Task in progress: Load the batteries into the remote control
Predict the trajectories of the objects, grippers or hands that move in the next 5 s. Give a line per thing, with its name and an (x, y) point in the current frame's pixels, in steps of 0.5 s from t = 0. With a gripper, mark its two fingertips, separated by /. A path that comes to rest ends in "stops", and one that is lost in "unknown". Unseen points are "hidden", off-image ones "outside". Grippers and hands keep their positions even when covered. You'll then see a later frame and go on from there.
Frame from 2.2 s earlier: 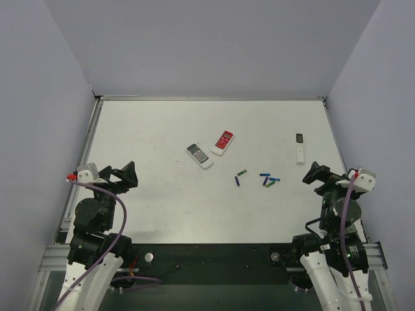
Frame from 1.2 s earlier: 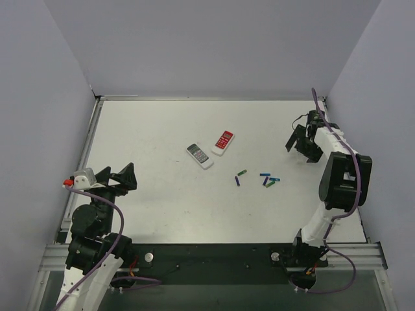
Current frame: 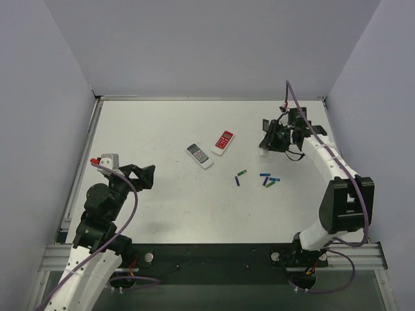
long white remote control: (265, 137) (208, 164) (189, 170) (182, 173) (174, 173) (173, 177) (178, 188) (183, 197) (189, 192) (191, 190) (191, 189)
white battery cover: hidden hidden hidden hidden (173, 174) (172, 177) (177, 188) (183, 196) (189, 192) stops
robot's left gripper: (133, 165)/(153, 165) (166, 158)/(179, 162) (183, 161)/(190, 168) (185, 163)/(187, 164) (173, 165)/(178, 163) (171, 169)/(176, 167) (147, 164)/(159, 160) (125, 169)/(140, 168) stops
robot's right gripper: (261, 146)/(267, 148) (207, 176)/(210, 175) (190, 183)/(192, 181) (187, 188)/(190, 183) (179, 192)/(194, 177) (179, 188)/(183, 184) (191, 185)/(195, 183) (186, 205)/(189, 204) (194, 196)/(203, 195) (197, 197)/(207, 187) (196, 195)/(203, 185)

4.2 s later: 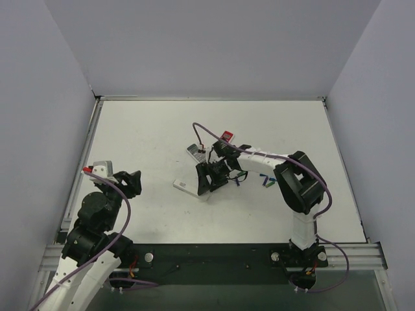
robot's right gripper: (199, 194)/(209, 191) (194, 193)/(203, 182) (195, 196)/(202, 187) (194, 195)/(199, 187) (195, 195)/(199, 189) (201, 199)/(206, 192) stops

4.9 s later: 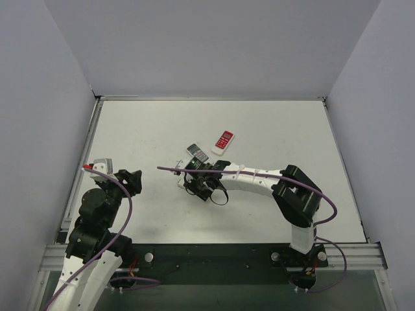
robot's left gripper: (125, 171)/(140, 170) (125, 171)/(140, 170) (125, 171)/(140, 170) (125, 171)/(140, 170) (125, 171)/(140, 170) (126, 171)/(141, 170) (127, 172)/(141, 170) (127, 172)/(142, 170) (128, 171)/(143, 170) (129, 171)/(143, 170) (140, 174)/(154, 172)
robot's right gripper: (202, 196)/(205, 190) (202, 196)/(205, 190) (202, 194)/(205, 189) (217, 199)/(222, 194) (233, 208)/(239, 204) (230, 205)/(243, 198) (243, 181)/(253, 178) (239, 178)/(246, 178) (235, 183)/(241, 182) (235, 185)/(239, 184) (227, 185)/(229, 184)

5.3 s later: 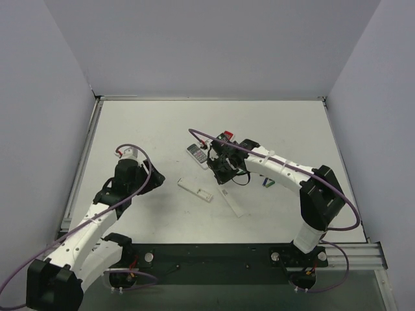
robot's left gripper: (151, 183)/(163, 177) (156, 187)/(167, 180) (152, 189)/(162, 181) (151, 190)/(161, 182) (151, 190)/(161, 182) (152, 190)/(162, 183) (160, 187)/(171, 180) (170, 181)/(183, 176) (171, 184)/(184, 180) stops
robot's right gripper: (219, 183)/(221, 182) (210, 190)/(211, 188) (208, 194)/(210, 192) (208, 196)/(210, 193) (208, 196)/(210, 193) (206, 197)/(211, 191) (214, 191)/(216, 189) (210, 192)/(213, 190) stops

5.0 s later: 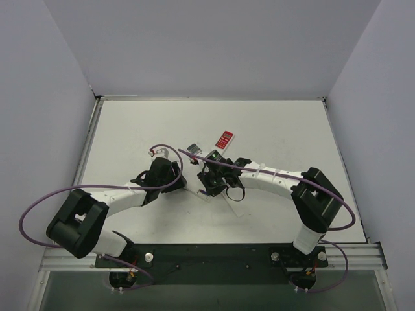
robot's left gripper: (174, 184)/(185, 181) (175, 184)/(186, 181) (175, 184)/(186, 181) (175, 184)/(186, 180) (176, 184)/(186, 181) (176, 184)/(186, 181) (176, 184)/(186, 181) (176, 184)/(186, 181) (176, 184)/(187, 180) (170, 177)/(182, 174) (151, 162)/(166, 161)
robot's right gripper: (208, 193)/(210, 191) (208, 195)/(210, 193) (207, 194)/(209, 193) (206, 192)/(208, 191) (206, 192)/(210, 188) (208, 188)/(212, 185) (206, 189)/(209, 188) (205, 189)/(207, 189) (206, 191)/(208, 190) (228, 173)/(234, 171) (259, 176)/(265, 176)

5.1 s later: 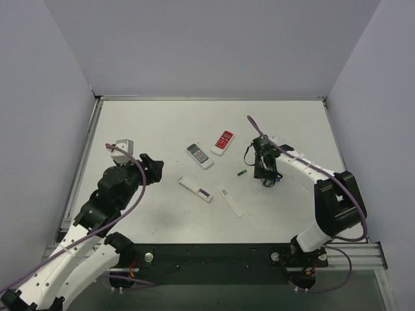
purple battery: (265, 181) hidden hidden hidden hidden hidden hidden (237, 187) (237, 187) hidden hidden
robot's left gripper: (146, 162)/(162, 161) (131, 166)/(148, 166) (129, 166)/(146, 165) (128, 166)/(145, 165) stops
robot's right gripper: (259, 178)/(265, 178) (261, 183)/(266, 183) (250, 189)/(253, 189) (243, 192)/(248, 192) (237, 194)/(244, 194) (226, 190)/(233, 191) (226, 186)/(233, 183) (232, 185)/(237, 181) (233, 187)/(236, 184) (218, 178)/(220, 176) (197, 185)/(199, 182)

